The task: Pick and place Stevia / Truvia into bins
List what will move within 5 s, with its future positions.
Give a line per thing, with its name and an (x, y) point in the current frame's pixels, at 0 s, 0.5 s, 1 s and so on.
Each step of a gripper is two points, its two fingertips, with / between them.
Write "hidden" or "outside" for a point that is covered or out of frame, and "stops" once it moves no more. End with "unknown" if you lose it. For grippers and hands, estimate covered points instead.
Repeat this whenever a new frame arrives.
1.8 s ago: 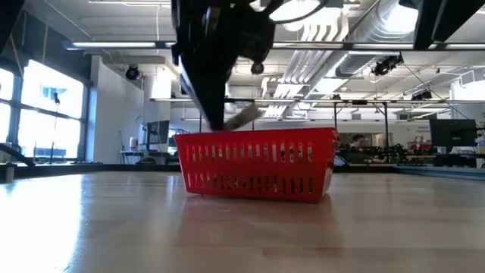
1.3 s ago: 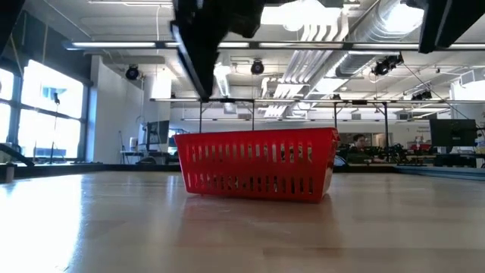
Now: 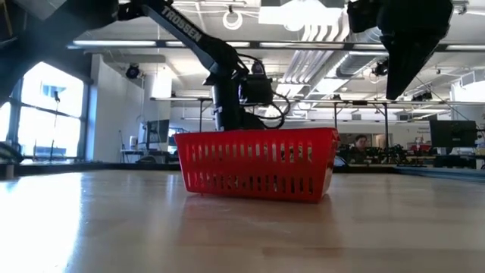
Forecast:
pale sweetener packet: hidden hidden hidden (245, 123) (251, 124) (252, 130) stops
robot's left gripper: (229, 173)/(241, 173) (225, 175)/(227, 175) (231, 141)/(232, 141) (258, 125)/(260, 124) (249, 104)/(268, 83) outside outside outside (131, 5)/outside (122, 35)/(102, 2) (116, 94)/(112, 72)
robot's right gripper: (390, 99)/(392, 98) (391, 98)/(394, 98) (442, 84)/(435, 86) outside outside outside/(453, 5) outside (337, 40)/(338, 61) outside/(350, 9) outside (361, 35)/(355, 51)

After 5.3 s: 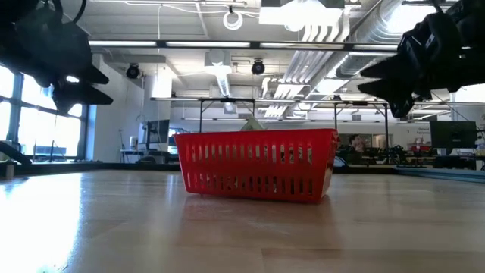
robot's left gripper: (112, 102)/(107, 81) (115, 90)/(113, 68) (114, 88)/(109, 65) stops
robot's right gripper: (359, 69)/(355, 82) (367, 105)/(363, 115) stops

